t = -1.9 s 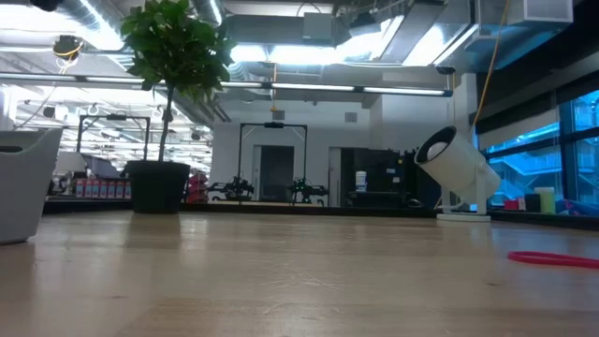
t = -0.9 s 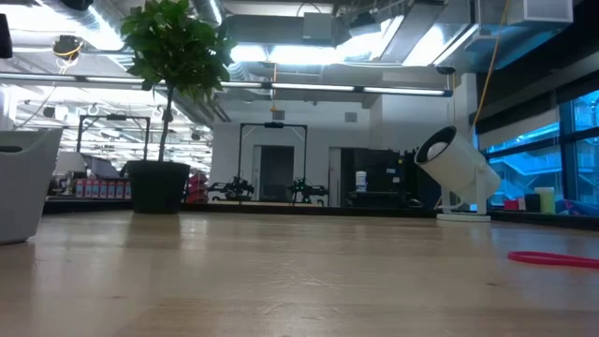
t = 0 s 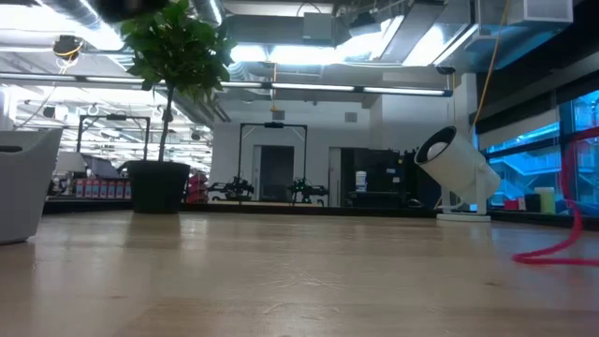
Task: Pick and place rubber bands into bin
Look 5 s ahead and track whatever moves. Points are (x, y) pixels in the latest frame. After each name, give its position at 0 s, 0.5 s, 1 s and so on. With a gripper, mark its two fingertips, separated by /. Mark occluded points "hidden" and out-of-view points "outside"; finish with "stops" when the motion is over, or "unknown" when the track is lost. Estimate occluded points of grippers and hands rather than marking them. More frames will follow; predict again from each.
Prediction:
red rubber band: (572, 211) (422, 59) hidden hidden (206, 39) hidden hidden hidden hidden hidden hidden

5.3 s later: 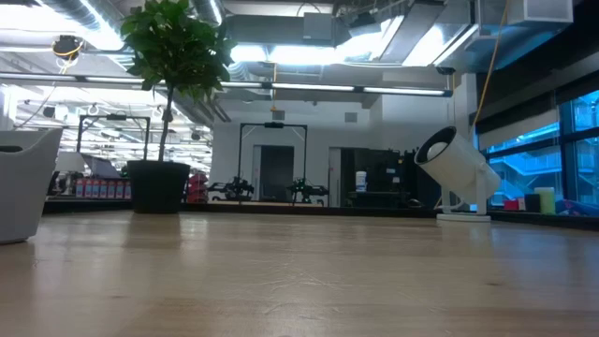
robot's left gripper: outside outside outside outside outside outside outside outside outside (140, 22)/(140, 21) (241, 70)/(241, 70)
robot's right gripper: outside outside outside outside outside outside outside outside outside (504, 36)/(502, 45) (419, 93)/(419, 94)

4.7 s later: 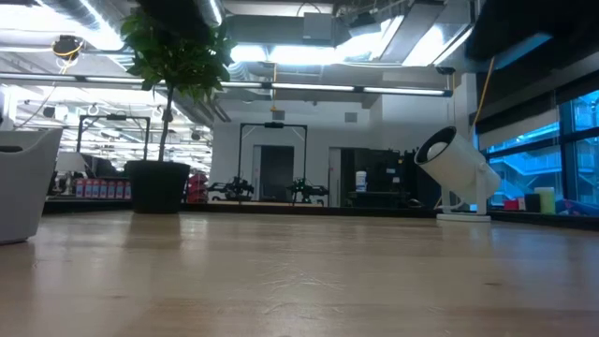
robot's left gripper: (204, 37)/(204, 37) (224, 78)/(224, 78) (175, 80)/(175, 80) (153, 56)/(153, 56) (152, 76)/(152, 76) stops
robot's right gripper: (475, 73)/(474, 75) (387, 99)/(387, 100) (329, 116)/(329, 116) (314, 124)/(315, 124) (306, 124)/(306, 124) (349, 153)/(349, 153) (443, 177)/(443, 177) (469, 92)/(468, 92) (474, 87)/(474, 87) (470, 92)/(470, 92) (476, 97)/(474, 99)

